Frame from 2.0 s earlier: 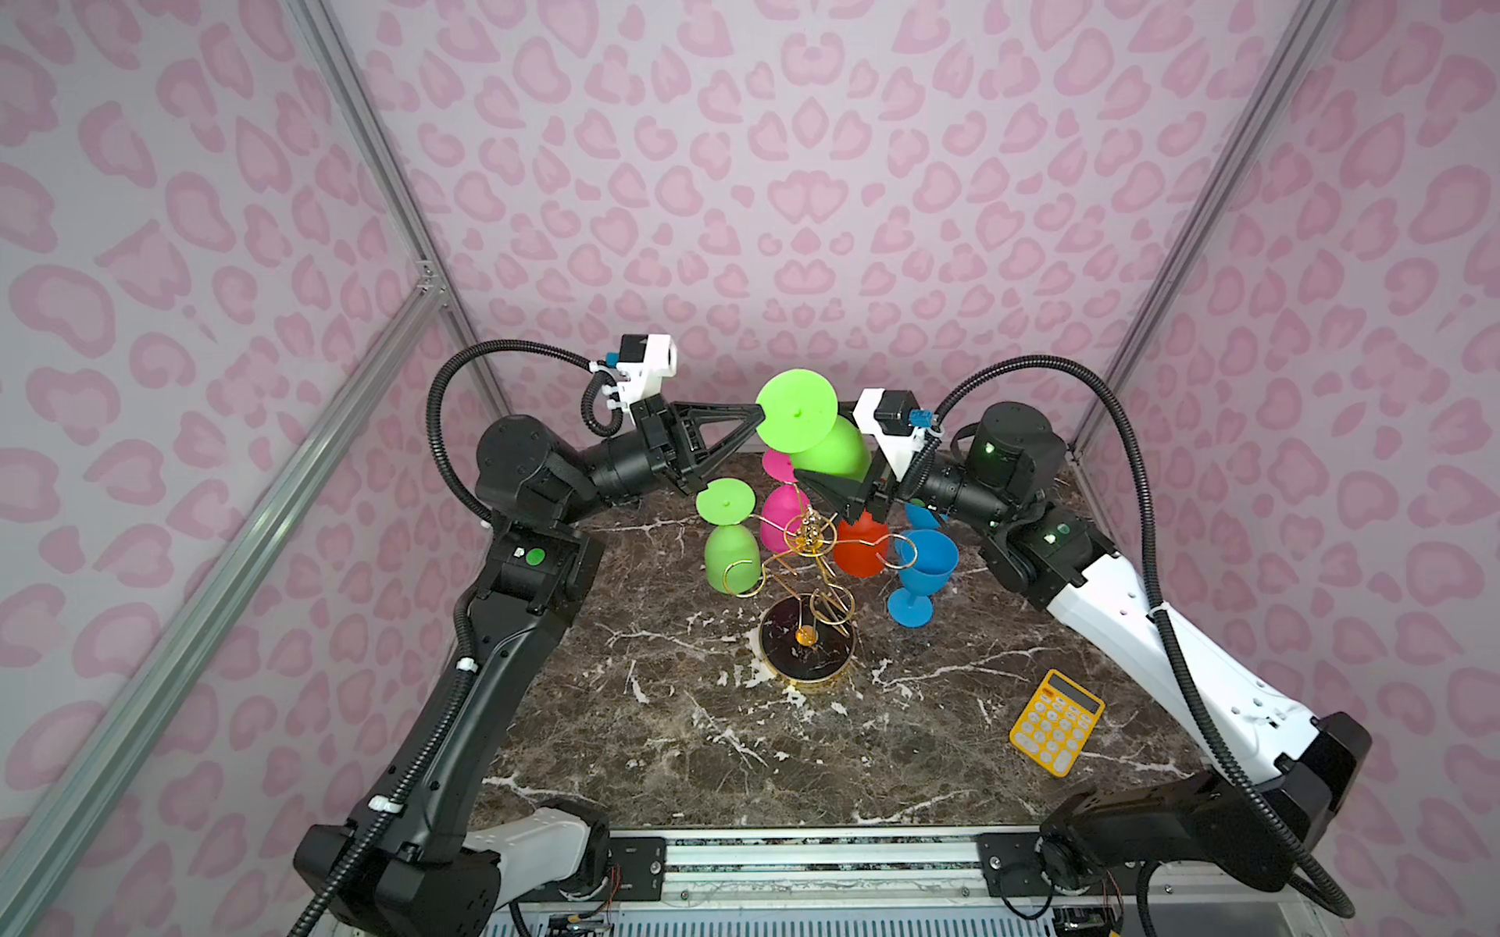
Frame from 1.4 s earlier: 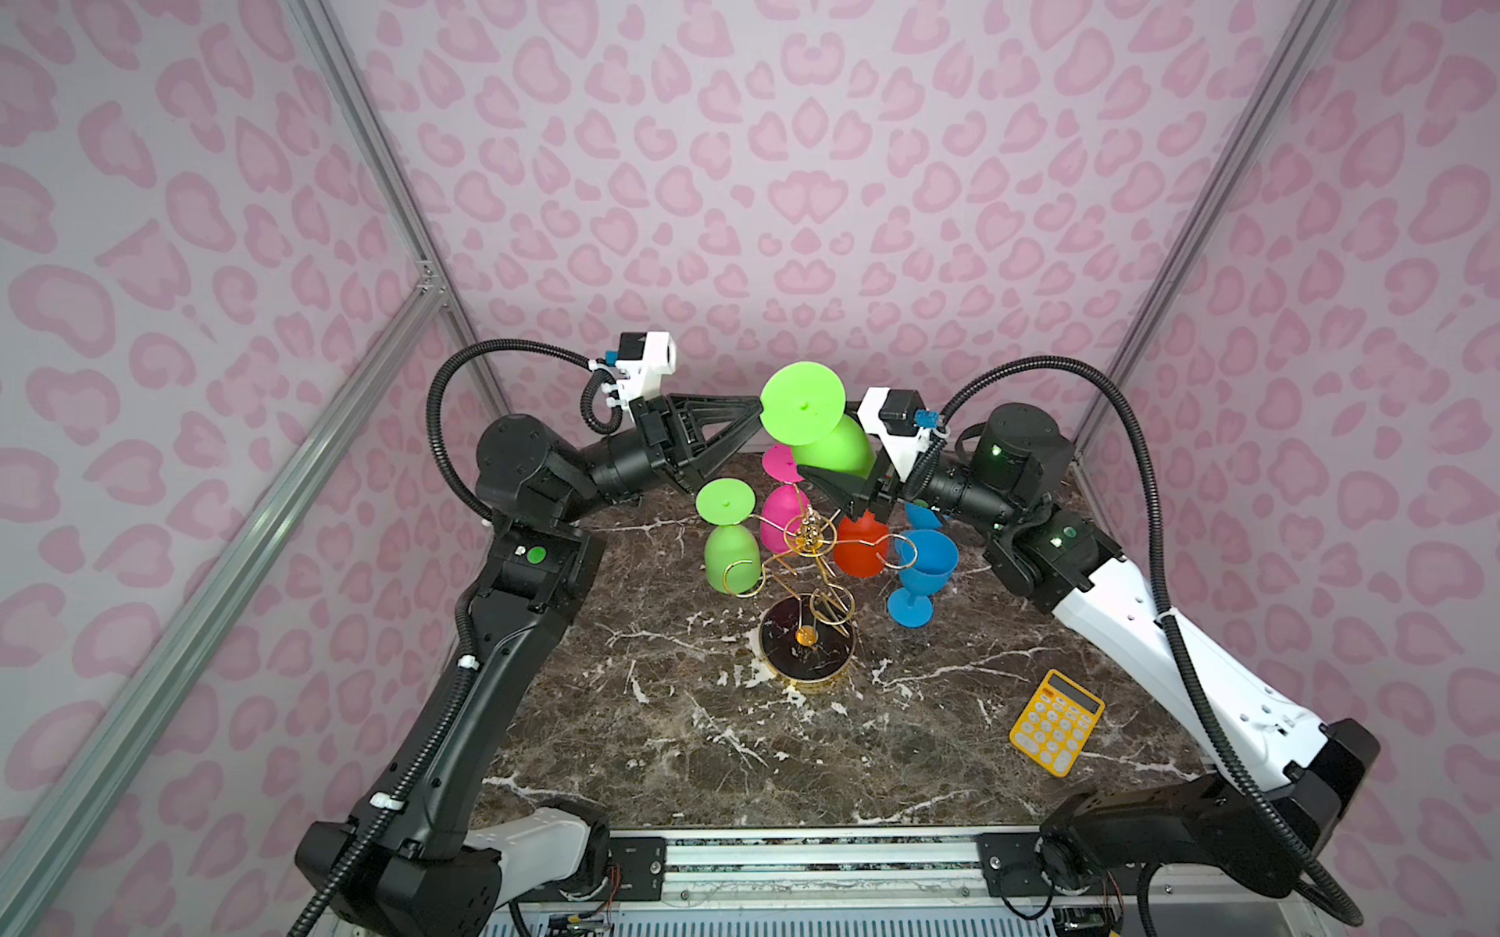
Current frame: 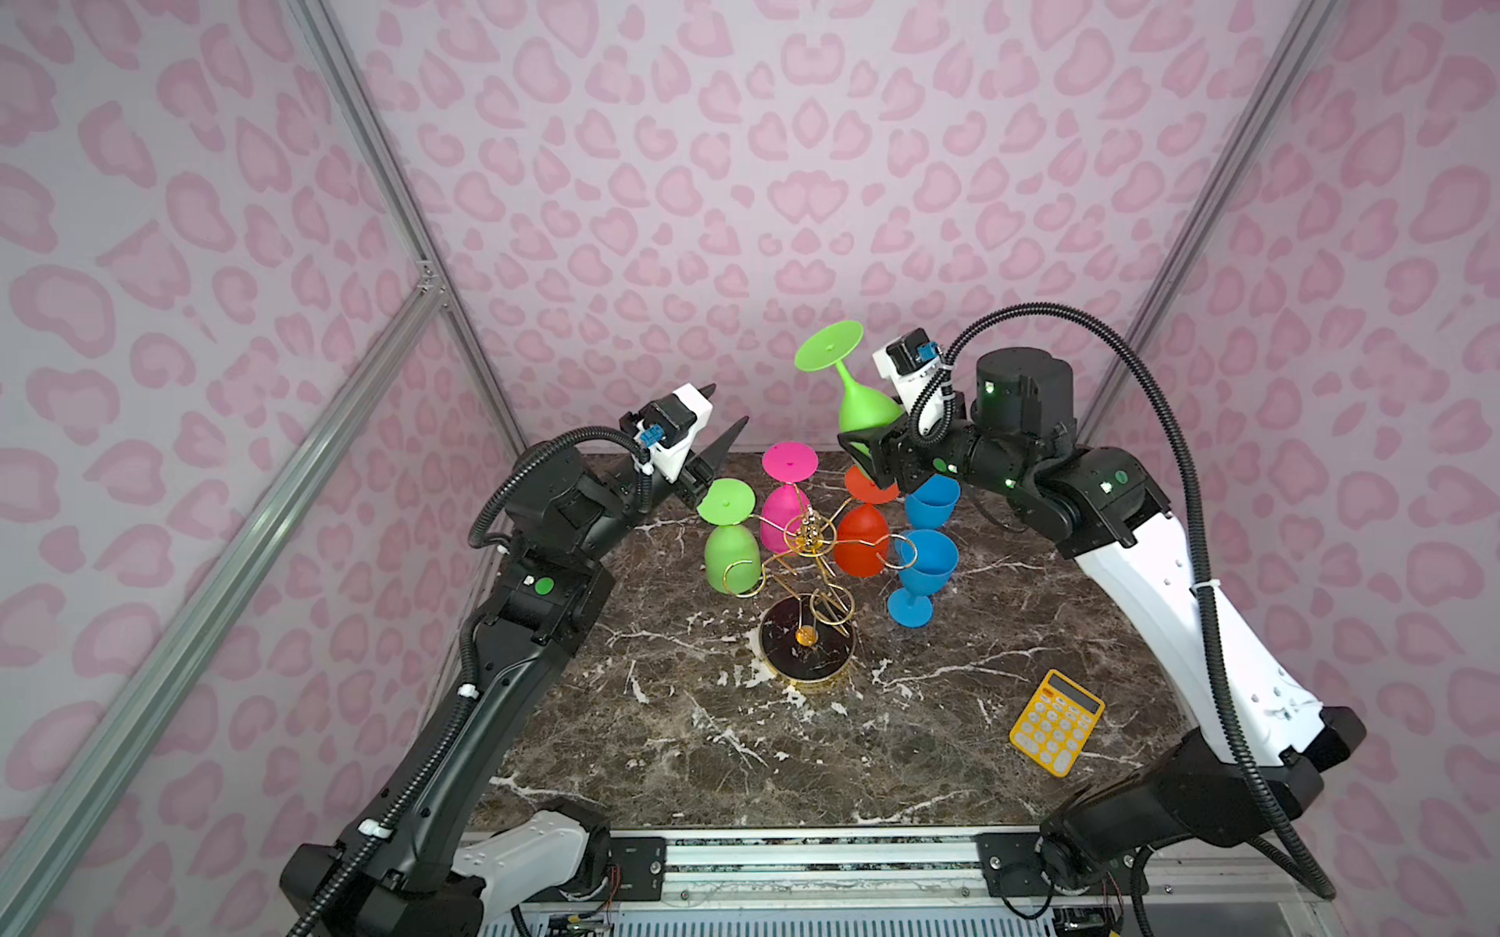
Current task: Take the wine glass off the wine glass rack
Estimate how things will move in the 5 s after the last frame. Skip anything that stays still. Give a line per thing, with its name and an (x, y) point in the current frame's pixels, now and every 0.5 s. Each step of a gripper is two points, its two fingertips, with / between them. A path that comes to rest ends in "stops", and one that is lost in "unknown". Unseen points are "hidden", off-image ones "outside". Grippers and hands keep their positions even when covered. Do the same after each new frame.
green plastic wine glass: (862, 412) (837, 429) (818, 440) (811, 443) (809, 443) (813, 434) (816, 417) (820, 412) (821, 412) (849, 408) (1003, 391)
robot's left gripper: (716, 388)/(747, 419) (744, 389)/(765, 418) (747, 382)/(763, 405) (752, 387)/(763, 403) (756, 394)/(759, 398) (757, 385)/(760, 389) (726, 366)/(730, 368) (735, 377)/(738, 380) (738, 381)/(741, 383) (731, 376)/(751, 391) (668, 364)/(733, 391)
robot's right gripper: (841, 439)/(881, 408) (818, 461)/(856, 429) (798, 473)/(834, 439) (792, 476)/(827, 443) (790, 479)/(825, 446) (813, 486)/(865, 438) (948, 466)/(998, 429) (886, 434)/(912, 416) (855, 408)/(862, 403) (870, 406)/(872, 405) (1062, 401)/(1064, 401)

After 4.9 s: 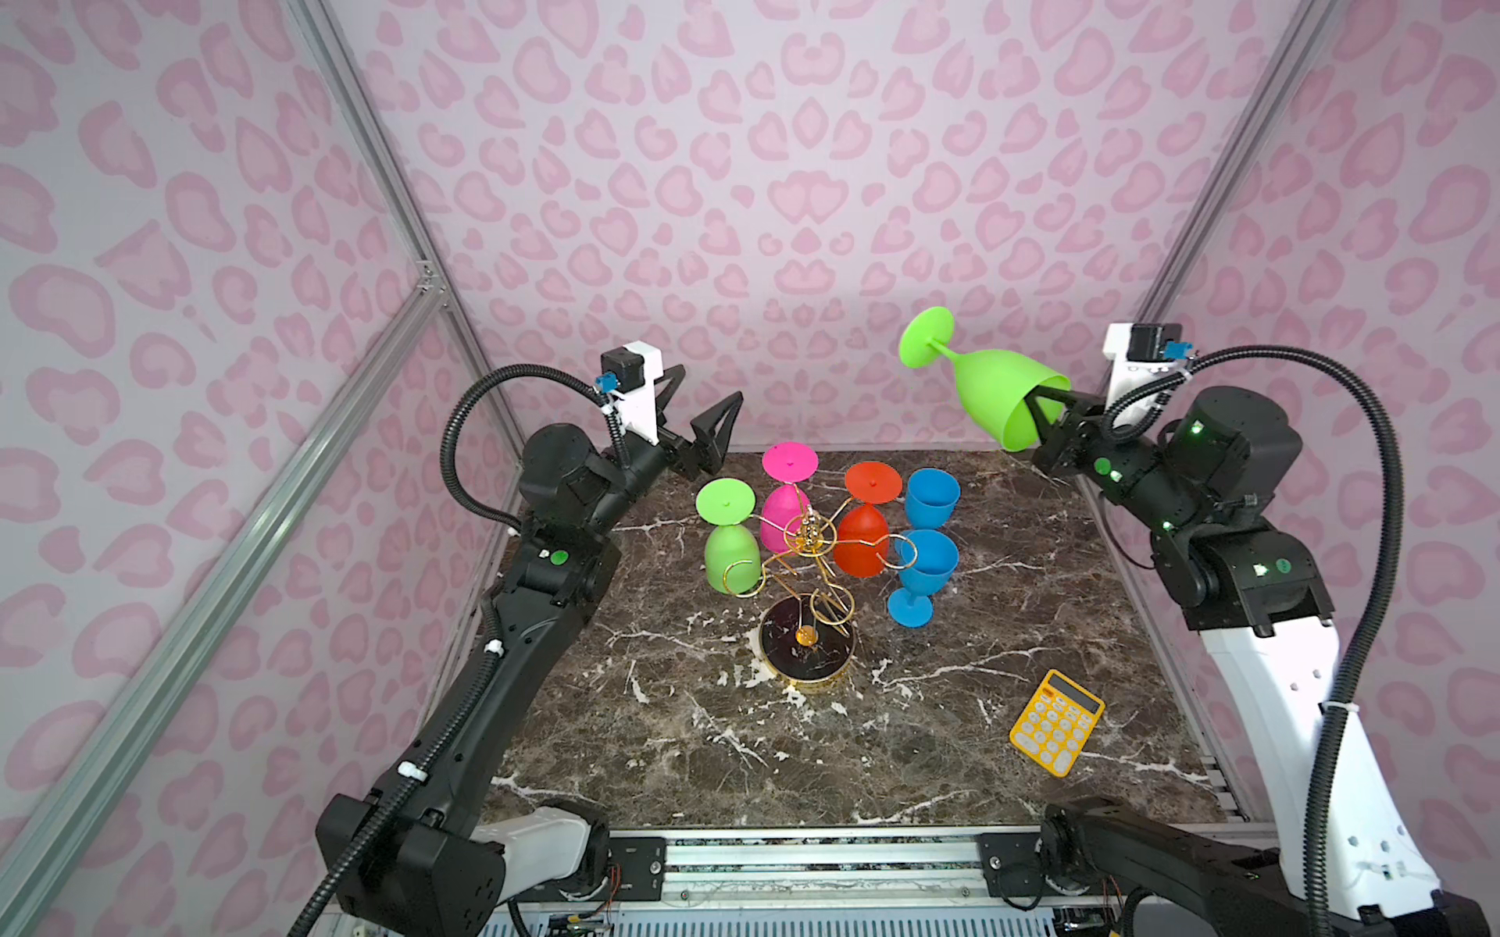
green plastic wine glass: (994, 384) (1038, 417) (998, 459) (989, 471) (973, 473) (973, 473) (964, 467) stops
robot's left gripper: (684, 369)/(740, 396) (627, 364)/(695, 377) (604, 374)/(673, 382) (596, 379)/(667, 387) (594, 384)/(666, 392) (594, 386)/(666, 394) (567, 388)/(642, 389) (570, 406)/(642, 399) (628, 470)/(666, 458) (679, 508)/(697, 494) (695, 511)/(707, 499)
robot's right gripper: (1028, 390)/(1030, 390) (1065, 421)/(1068, 421) (1025, 460)/(1027, 460) (1015, 469)/(1018, 469) (994, 473)/(996, 473) (995, 477)/(997, 477) (987, 465)/(1005, 465) (994, 418)/(1020, 421) (960, 402)/(998, 403) (939, 453)/(992, 440) (923, 469)/(978, 452)

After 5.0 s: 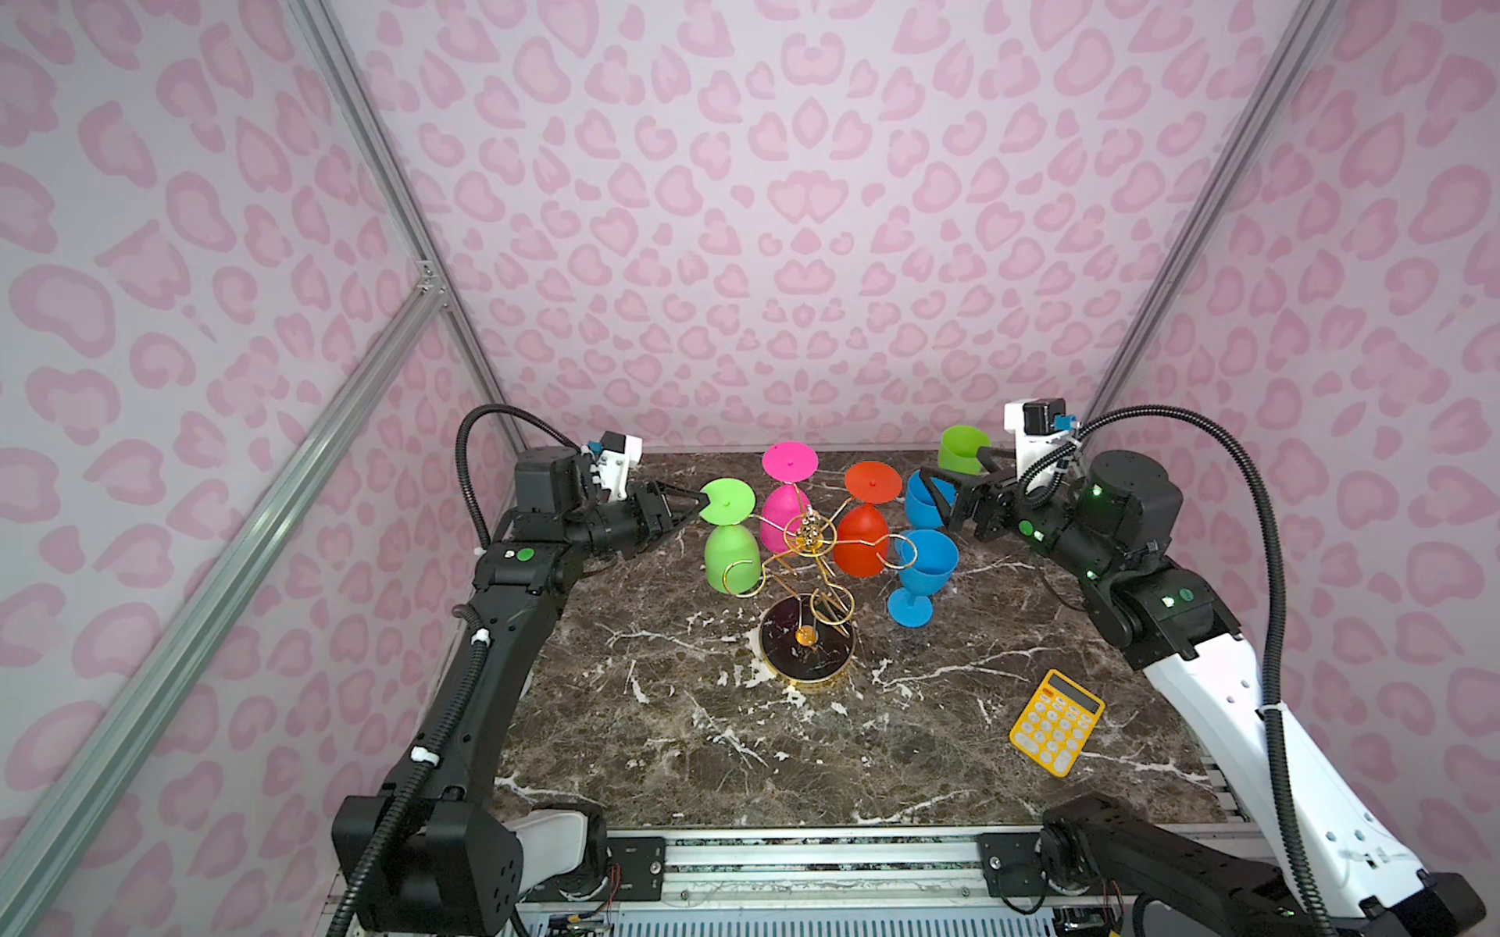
green plastic wine glass: (731, 546) (731, 546) (731, 546) (729, 543) (727, 536) (722, 529) (727, 529) (732, 531) (741, 530) (749, 524) (747, 516)
robot's left gripper: (695, 511)/(707, 499) (702, 508)/(712, 498) (706, 505)/(714, 497) (708, 502)/(713, 497) (710, 501)/(712, 498) (711, 498)/(712, 496) (713, 496)/(714, 495) (715, 501)/(717, 499) (728, 504)/(729, 503) (736, 492)/(737, 490) (737, 483)/(738, 481)

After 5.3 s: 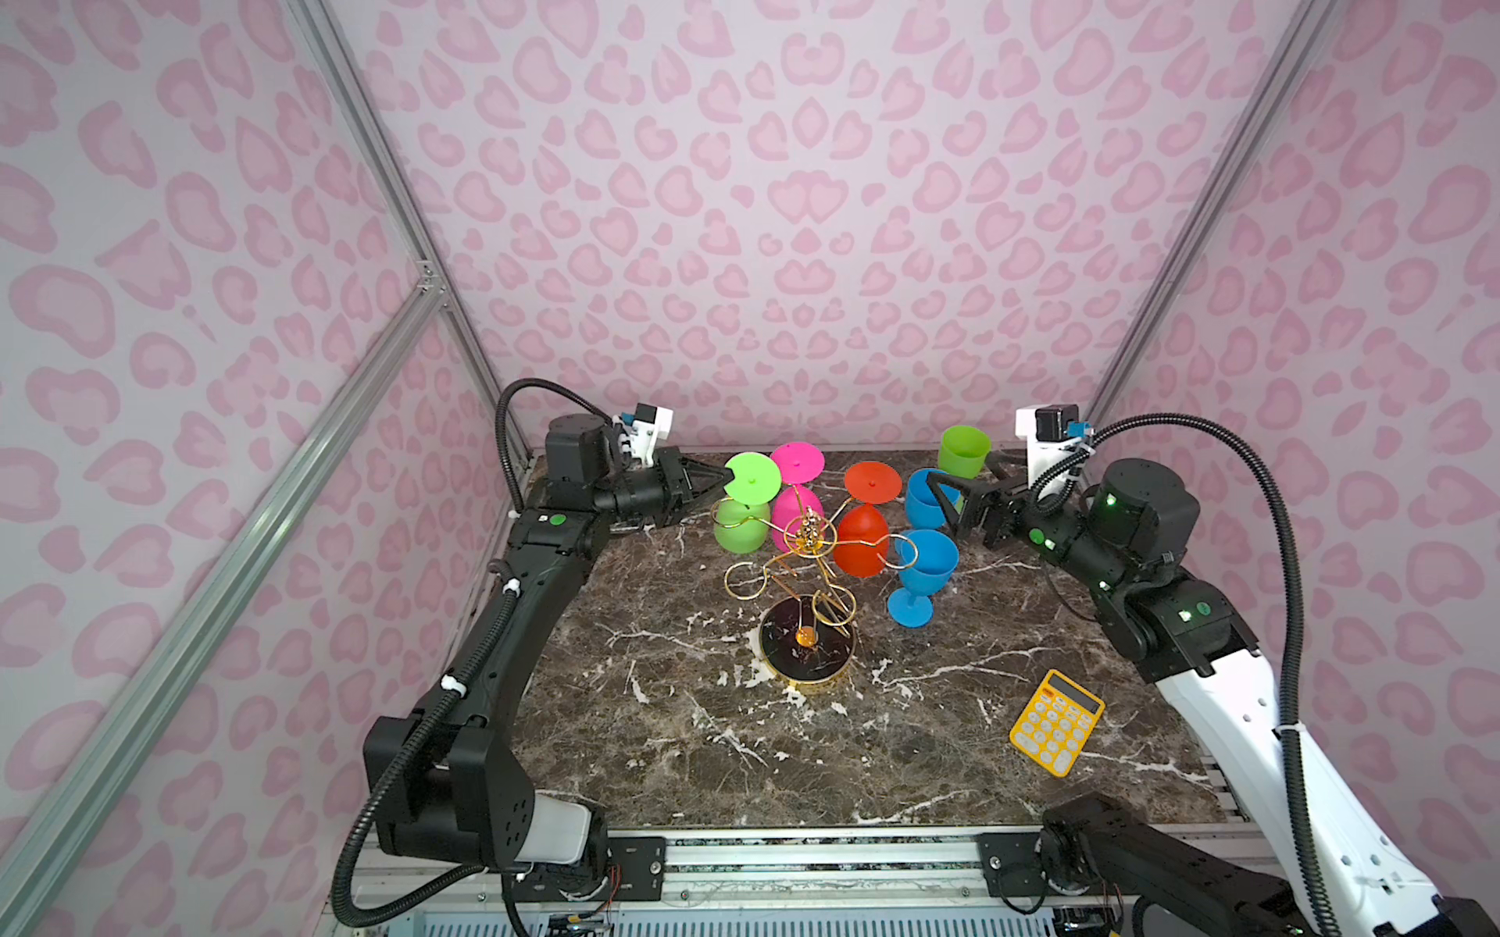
green plastic wine glass: (743, 511) (718, 497) (685, 475) (660, 432) (654, 396) (724, 394) (772, 395) (781, 397) (788, 398) (792, 396) (813, 392)
robot's left gripper: (731, 476)/(732, 475) (709, 464)/(710, 462) (656, 445)/(657, 443) (628, 403)/(629, 401) (616, 381)/(616, 380) (694, 375)/(693, 374) (720, 371)/(719, 370) (734, 374)/(733, 372) (739, 374)/(738, 372) (741, 371)/(739, 367) (743, 375)/(731, 353)
robot's right gripper: (929, 476)/(985, 458) (931, 476)/(987, 458) (930, 474)/(984, 454) (877, 462)/(927, 428) (825, 479)/(871, 428) (780, 463)/(828, 400) (764, 440)/(817, 378) (753, 426)/(807, 364) (756, 422)/(804, 368) (764, 420)/(809, 372) (775, 418)/(820, 370)

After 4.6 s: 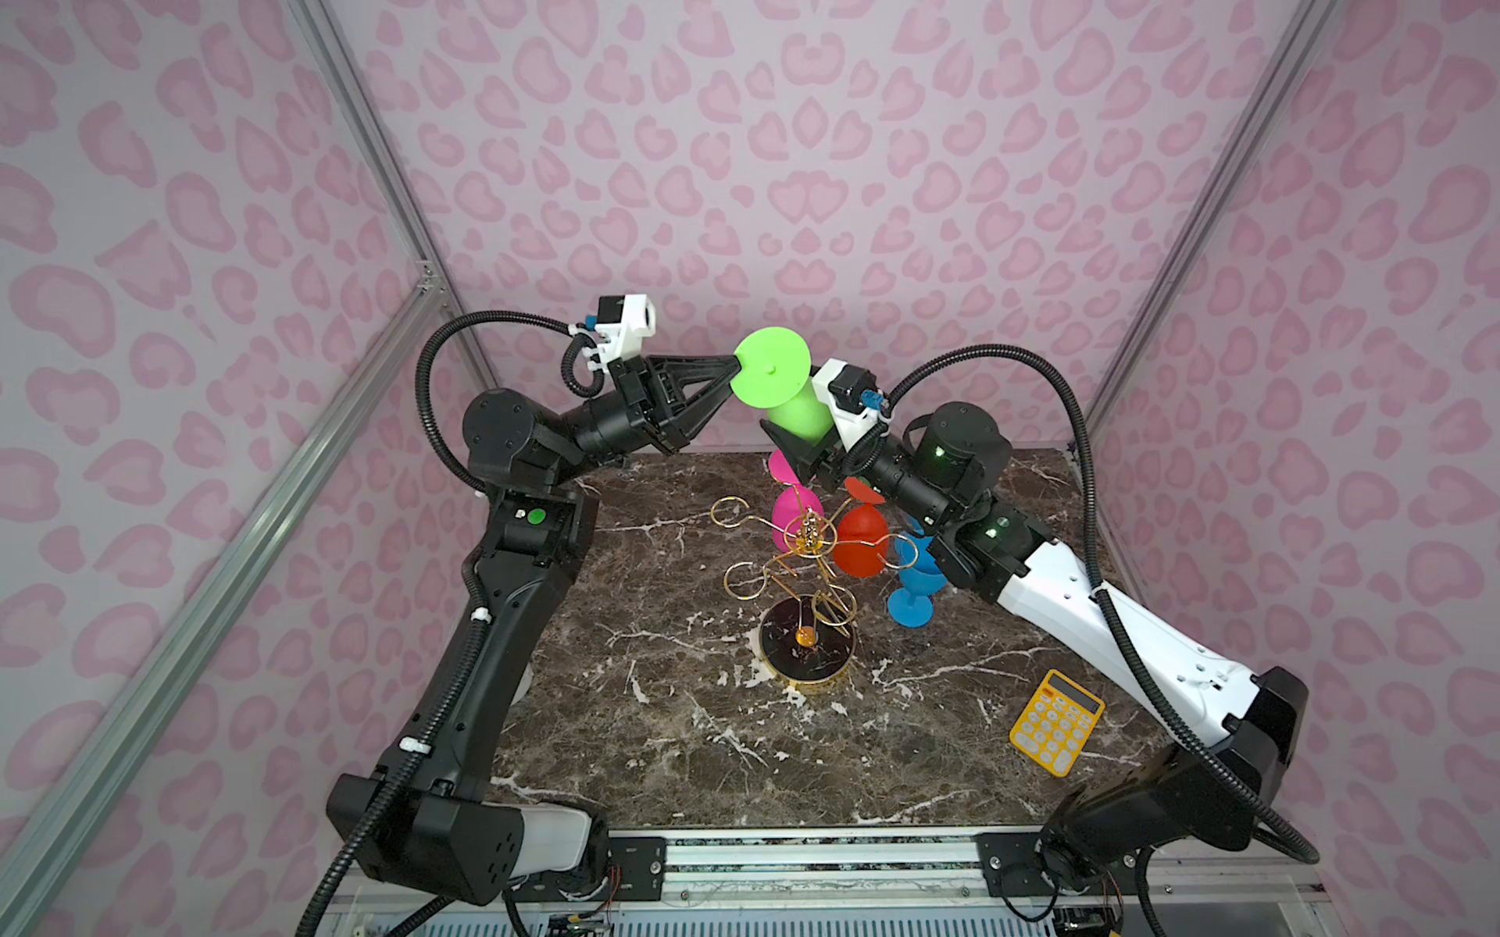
green plastic wine glass: (792, 396) (818, 391) (891, 384) (863, 412) (840, 432) (825, 440) (816, 446) (816, 449) (826, 433) (821, 405) (825, 405)
robot's left gripper: (742, 372)/(737, 363) (741, 377)/(731, 356) (706, 365)/(733, 380) (722, 371)/(754, 407) (751, 366)/(774, 403) (762, 387)/(775, 410) (762, 390)/(770, 405) (763, 395)/(765, 399) (757, 385)/(760, 388) (734, 364)/(738, 366) (737, 379)/(740, 380)
robot's right gripper: (763, 421)/(808, 372) (785, 414)/(831, 366) (854, 408)/(901, 377) (838, 441)/(878, 414) (808, 471)/(844, 441) (793, 475)/(828, 444) (788, 480)/(822, 449) (783, 481)/(822, 449) (799, 470)/(850, 429) (898, 476)/(954, 421) (904, 450)/(940, 425)

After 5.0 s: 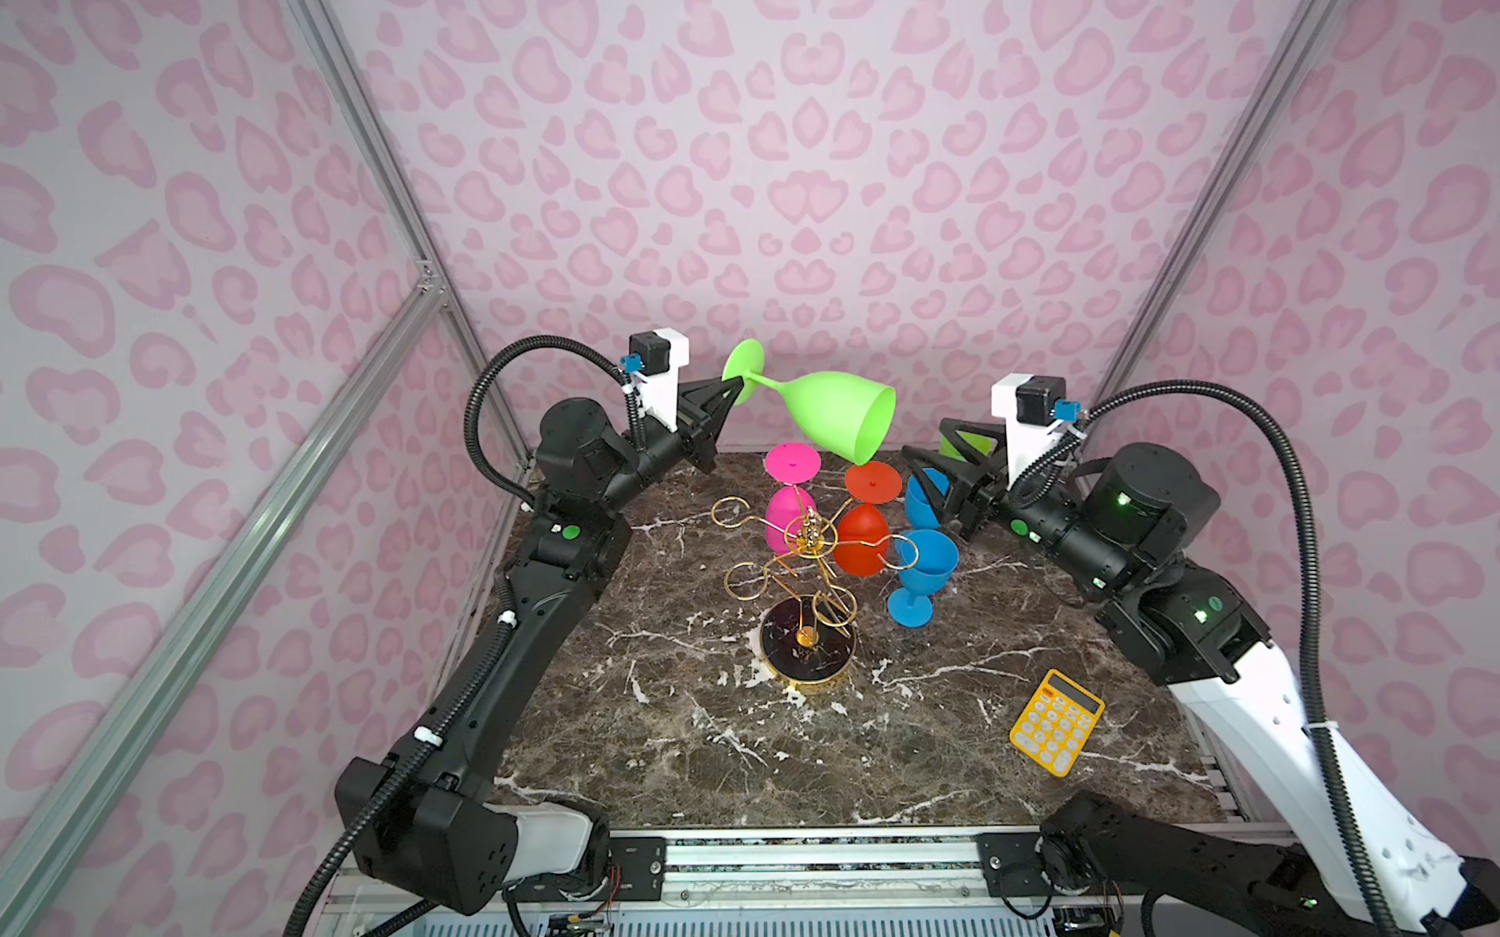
green plastic wine glass: (825, 405) (827, 417) (834, 421) (884, 409) (1012, 391) (1023, 462) (1023, 511) (1014, 508) (1012, 485) stops
robot's left gripper: (737, 379)/(740, 380) (741, 389)/(744, 391) (743, 399)/(746, 400) (726, 391)/(752, 409) (658, 391)/(719, 422) (586, 416)/(668, 439) (572, 422)/(655, 440) stops
robot's right gripper: (904, 450)/(940, 425) (869, 421)/(896, 405) (866, 403)/(869, 402) (914, 396)/(916, 395) (1054, 385)/(1057, 385) (1079, 469)/(1082, 469) (1052, 513)/(1055, 512) (1043, 503)/(1045, 503) (1045, 480)/(1047, 480) stops

